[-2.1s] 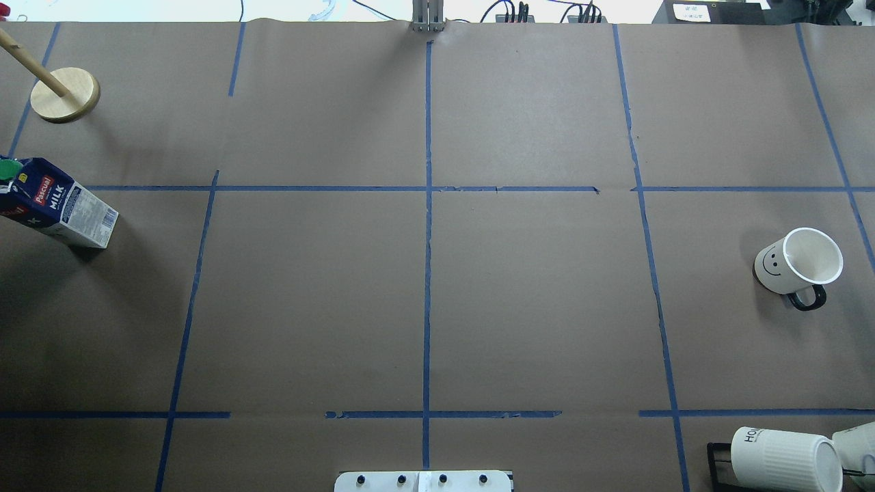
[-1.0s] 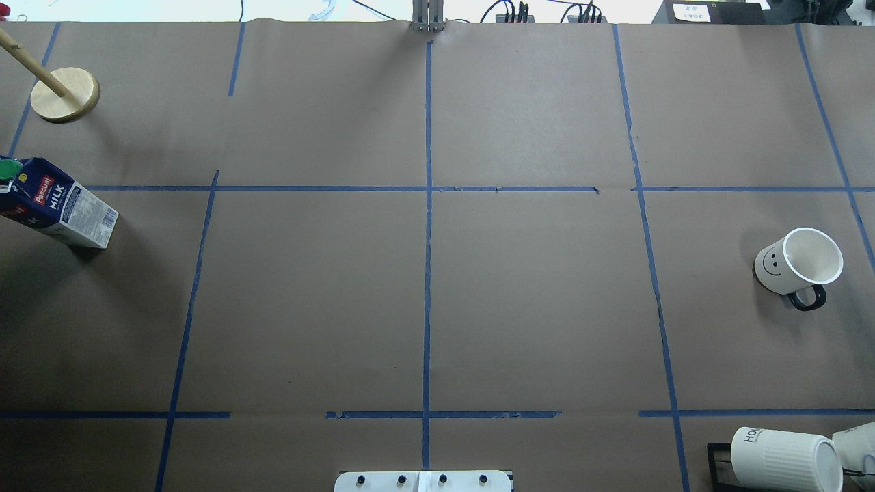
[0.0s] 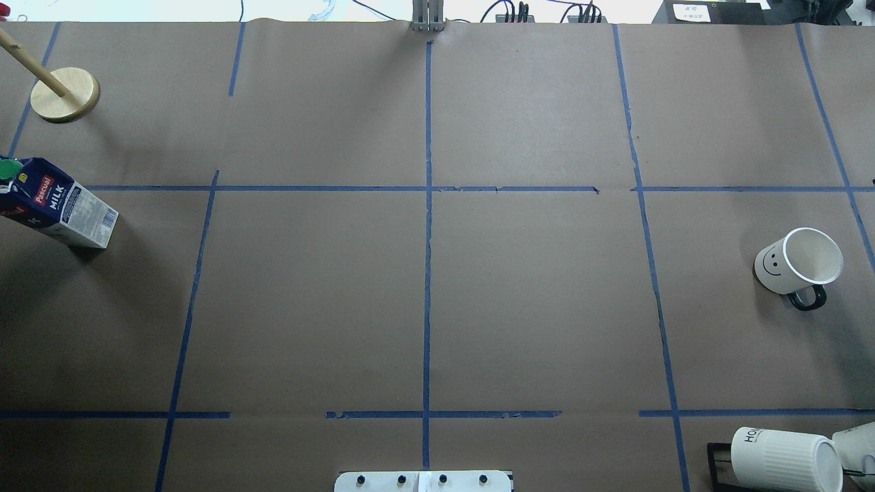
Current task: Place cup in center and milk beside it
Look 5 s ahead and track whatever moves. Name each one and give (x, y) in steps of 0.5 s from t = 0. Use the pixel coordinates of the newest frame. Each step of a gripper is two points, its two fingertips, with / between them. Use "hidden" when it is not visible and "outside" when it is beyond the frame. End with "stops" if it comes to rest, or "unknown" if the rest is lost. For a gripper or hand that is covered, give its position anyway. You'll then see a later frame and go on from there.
white mug with black handle: (798, 265) (798, 265) (798, 265) (765, 255) (648, 232) (505, 200) (453, 183) (449, 192) stops
robot's right gripper: outside (826, 223)/(873, 216) (809, 254)/(848, 247) (819, 252)/(822, 251) (675, 231)/(679, 231) (499, 197)/(502, 199) (479, 186)/(482, 187) (472, 193)/(475, 194) (459, 199)/(473, 205) (489, 157)/(537, 181) (604, 157)/(653, 176)

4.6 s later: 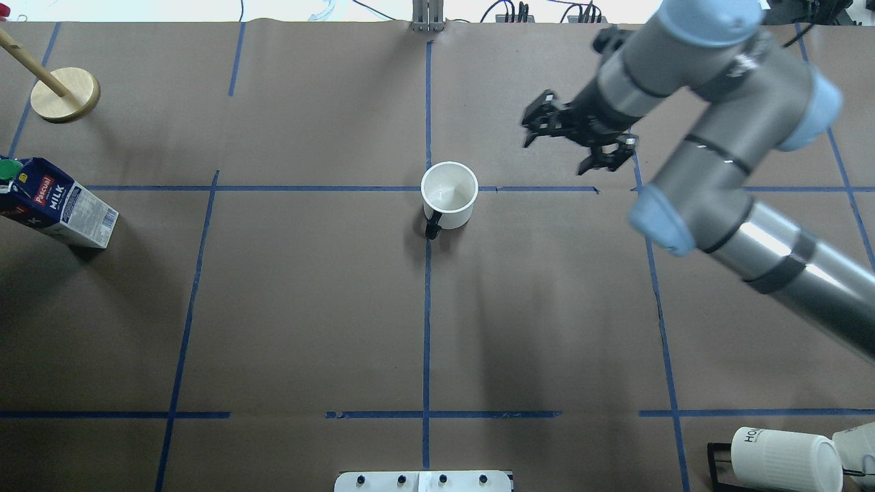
blue and white milk carton: (56, 204) (56, 204) (56, 204) (56, 204) (75, 194) (127, 166) (258, 168) (343, 177) (378, 181) (388, 181) (388, 180)
robot's left gripper: outside outside/(13, 184) outside/(33, 180) outside/(49, 180) (12, 182)/(53, 185) (65, 149)/(91, 147) (237, 154)/(263, 148) (336, 157)/(361, 152) (366, 168)/(391, 164) (365, 164)/(400, 160) (331, 116)/(394, 105)
robot's right gripper: (525, 147)/(574, 171) (613, 161)/(662, 179) (619, 165)/(668, 181) (619, 166)/(668, 182) (617, 169)/(666, 185) (617, 171)/(666, 187) (626, 175)/(675, 191) stops

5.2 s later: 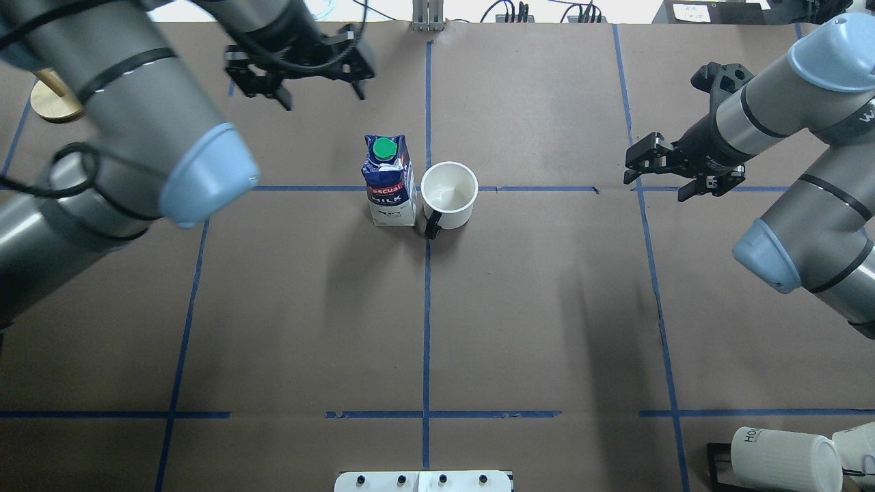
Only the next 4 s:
robot's left gripper: (292, 108)/(357, 100) (132, 87)/(195, 97) outside outside outside outside outside stops
robot's right gripper: (627, 179)/(677, 194) (687, 139)/(737, 156) (860, 118)/outside outside outside outside outside outside outside

